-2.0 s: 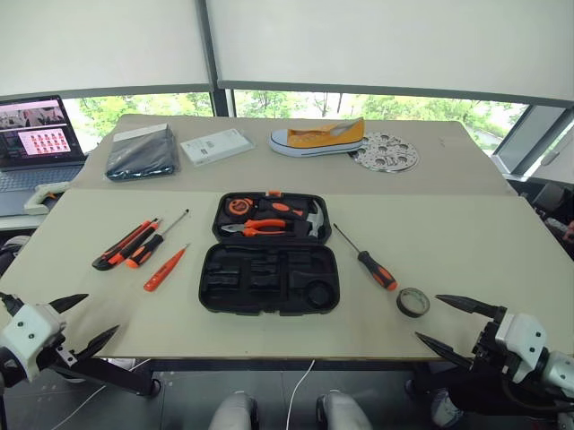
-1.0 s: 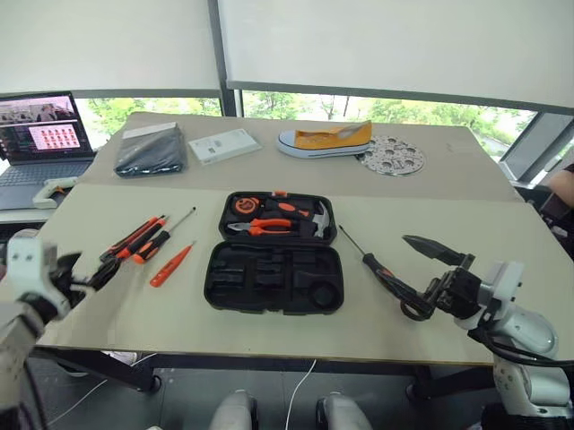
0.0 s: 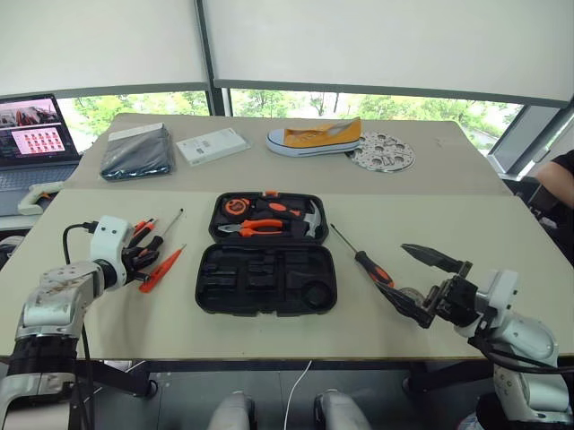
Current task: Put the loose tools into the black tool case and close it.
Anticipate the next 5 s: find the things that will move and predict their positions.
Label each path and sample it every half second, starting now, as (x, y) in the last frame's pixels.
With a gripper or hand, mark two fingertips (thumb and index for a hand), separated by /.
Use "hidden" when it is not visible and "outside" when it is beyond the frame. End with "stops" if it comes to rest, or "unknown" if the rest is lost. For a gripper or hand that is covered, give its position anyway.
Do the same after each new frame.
black and orange flathead screwdriver: (152, 245) (227, 248) (255, 250) (254, 252) (254, 254) stops
black and orange Phillips screwdriver: (370, 262) (370, 262) (370, 262) (370, 262) (370, 262) (370, 262) (370, 262) (370, 262) (370, 262) (348, 256) (312, 245)
left gripper: (154, 248)/(160, 254) (220, 248)/(222, 254) (246, 248)/(248, 254) (250, 248)/(252, 254) (254, 247)/(257, 254) (260, 246)/(262, 251) (262, 248)/(263, 253) (212, 236)/(225, 272) (210, 265)/(219, 307) (203, 268)/(215, 309) (186, 268)/(205, 303)
right gripper: (401, 245)/(374, 281) (405, 229)/(381, 267) (403, 224)/(381, 264) (401, 230)/(379, 267) (398, 235)/(377, 269) (398, 237)/(376, 269) (398, 237)/(376, 266) (434, 261)/(405, 286) (421, 259)/(391, 281) (374, 255)/(355, 276) (334, 242)/(324, 262)

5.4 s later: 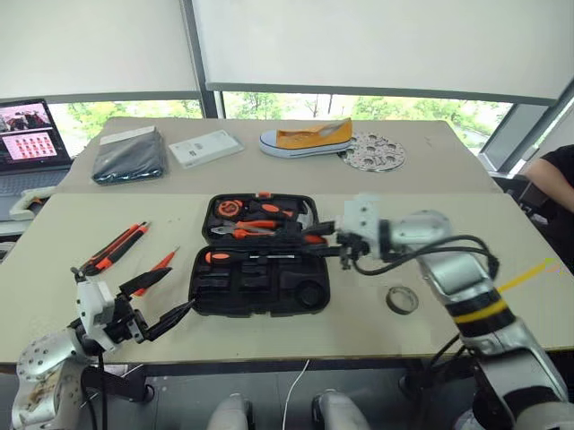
black and orange Phillips screwdriver: (283, 236) (282, 259) (282, 264) (283, 266) (282, 268) (284, 268) stops
orange voltage tester pen: (162, 270) (162, 270) (162, 270) (162, 270) (162, 270) (162, 270) (162, 270) (168, 260) (174, 247) (207, 244) (224, 261)
left gripper: (172, 268)/(196, 299) (167, 274)/(192, 305) (191, 271)/(210, 308) (192, 266)/(211, 299) (194, 255)/(214, 286) (142, 262)/(169, 288) (58, 313)/(94, 325) (84, 297)/(112, 305) (139, 261)/(154, 270) (196, 244)/(201, 255) (213, 257)/(217, 270)
right gripper: (301, 231)/(299, 250) (296, 253)/(297, 267) (297, 256)/(298, 272) (289, 240)/(288, 257) (277, 256)/(277, 264) (297, 236)/(292, 252) (353, 250)/(344, 290) (358, 247)/(349, 294) (348, 236)/(340, 287) (344, 242)/(339, 293) (345, 253)/(338, 301)

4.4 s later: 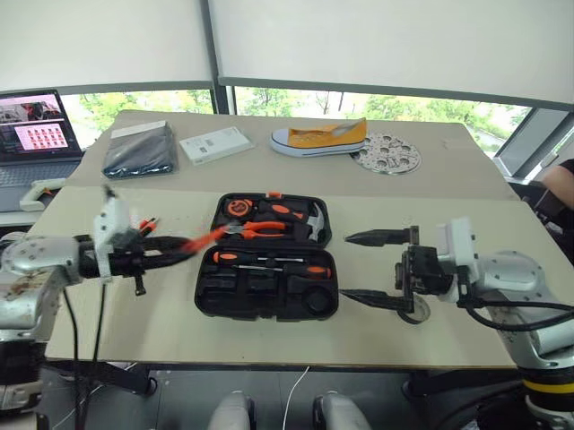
orange voltage tester pen: (204, 241) (220, 258) (237, 274) (239, 275) (240, 277) (242, 276) (242, 274) (240, 275) stops
left gripper: (192, 241)/(197, 252) (210, 254)/(213, 267) (228, 268)/(230, 282) (234, 267)/(233, 288) (244, 262)/(239, 288) (247, 268)/(243, 279) (246, 271)/(244, 278) (224, 264)/(228, 274) (162, 257)/(184, 277) (95, 266)/(132, 280) (105, 257)/(133, 267)
right gripper: (344, 239)/(339, 291) (345, 251)/(339, 299) (345, 262)/(338, 307) (346, 260)/(338, 304) (348, 259)/(340, 303) (350, 260)/(342, 304) (349, 259)/(341, 303) (350, 254)/(340, 297) (354, 243)/(341, 286) (354, 242)/(339, 287) (348, 242)/(333, 289)

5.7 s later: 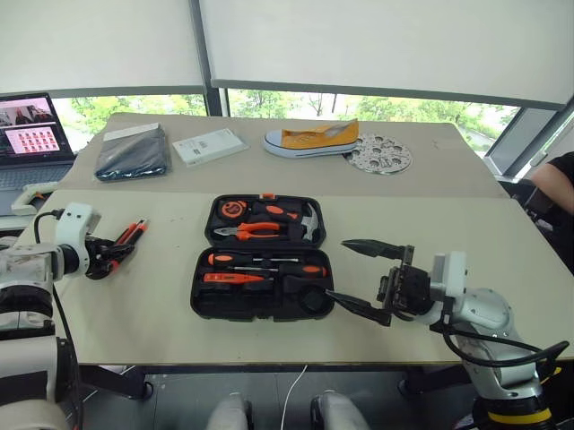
orange and black utility knife: (117, 248) (193, 249) (252, 287) (250, 297) (255, 302) (257, 300) stops
left gripper: (118, 244)/(135, 247) (192, 242)/(197, 260) (248, 278)/(250, 297) (250, 285)/(251, 307) (278, 263)/(274, 290) (265, 297)/(265, 303) (276, 286)/(275, 293) (274, 284)/(273, 290) (273, 284)/(272, 290) (243, 248)/(246, 279) (214, 275)/(216, 322)
right gripper: (341, 243)/(325, 291) (359, 252)/(350, 302) (362, 256)/(352, 306) (364, 259)/(353, 307) (364, 257)/(352, 305) (365, 255)/(353, 304) (368, 261)/(356, 308) (369, 266)/(356, 312) (370, 268)/(357, 313) (448, 281)/(422, 316) (465, 315)/(439, 349)

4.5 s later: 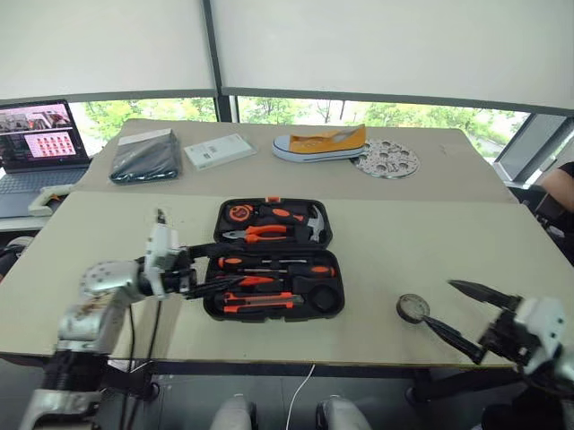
black and orange flathead screwdriver: (256, 262) (256, 262) (256, 262) (256, 262) (256, 262) (256, 262) (254, 263) (253, 263) (259, 267) (265, 273) (272, 279)
black and orange Phillips screwdriver: (293, 271) (293, 271) (293, 271) (293, 271) (293, 271) (293, 271) (293, 271) (292, 271) (299, 275) (306, 281) (313, 287)
orange voltage tester pen: (246, 281) (246, 281) (246, 281) (246, 281) (246, 281) (246, 281) (245, 282) (244, 283) (251, 287) (258, 294) (265, 300)
orange and black utility knife: (259, 303) (259, 303) (259, 303) (259, 303) (259, 303) (259, 303) (258, 304) (258, 304) (264, 310) (272, 317) (280, 323)
roll of black tape: (410, 304) (410, 304) (415, 310) (413, 309) (320, 279) (326, 296) (325, 297) (323, 299) (332, 303) (340, 309) (349, 315)
black tool case: (273, 261) (273, 261) (273, 261) (273, 261) (273, 261) (273, 261) (272, 261) (271, 261) (278, 266) (286, 271) (293, 277)
left gripper: (243, 248)/(246, 279) (214, 275)/(216, 322) (238, 285)/(239, 337) (240, 283)/(243, 335) (223, 281)/(232, 329) (216, 281)/(228, 327) (215, 268)/(222, 297) (214, 255)/(216, 267) (213, 252)/(217, 258) (203, 252)/(218, 261) (194, 252)/(218, 264)
right gripper: (448, 281)/(422, 316) (465, 315)/(439, 349) (419, 305)/(403, 341) (406, 310)/(403, 316) (315, 284)/(309, 294) (325, 298)/(319, 309) (327, 279)/(325, 287) (330, 259)/(330, 265) (345, 252)/(342, 258) (363, 243)/(350, 251) (382, 233)/(359, 244)

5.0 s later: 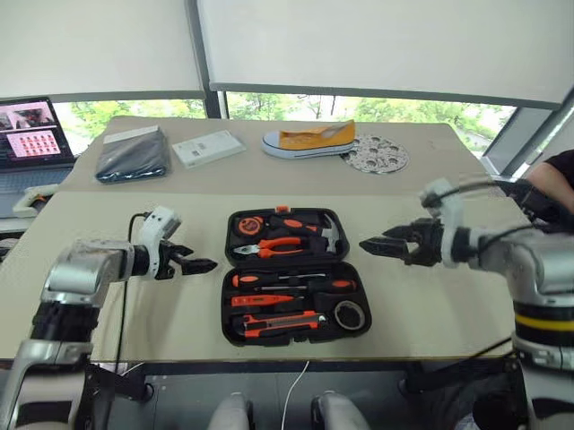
black and orange flathead screwdriver: (272, 279) (272, 273) (270, 266) (268, 259) (276, 265) hidden hidden hidden hidden hidden hidden
black and orange Phillips screwdriver: (313, 287) (313, 283) (310, 277) (308, 271) (314, 279) hidden hidden hidden hidden hidden hidden
orange voltage tester pen: (265, 300) (264, 294) (261, 287) (258, 279) (266, 283) hidden hidden hidden hidden hidden hidden
orange and black utility knife: (280, 323) (279, 319) (275, 312) (272, 305) (276, 306) hidden hidden hidden hidden hidden hidden
roll of black tape: (349, 315) (348, 314) (344, 309) (340, 305) (344, 310) hidden hidden hidden hidden hidden hidden
black tool case: (293, 277) (293, 269) (291, 258) (289, 246) (296, 275) (301, 289) (300, 282) (298, 272) (299, 266) stops
left gripper: (194, 252)/(218, 264) (219, 241)/(224, 245) (223, 226)/(227, 230) (227, 211)/(230, 216) (226, 241)/(231, 246) (175, 253)/(191, 270) (222, 246)/(226, 255) (227, 247)/(228, 251) (217, 250)/(218, 253) (262, 253)/(262, 257) (307, 256)/(307, 260)
right gripper: (382, 233)/(359, 244) (356, 237)/(352, 241) (354, 228)/(351, 233) (352, 219)/(350, 224) (368, 252)/(363, 257) (417, 283)/(407, 300) (366, 302)/(362, 310) (351, 290)/(349, 294) (363, 272)/(362, 275) (346, 287)/(345, 291) (329, 303)/(328, 306)
human hand: outside outside outside outside outside outside outside (565, 264)/(556, 246) (562, 261)/(542, 236) outside outside

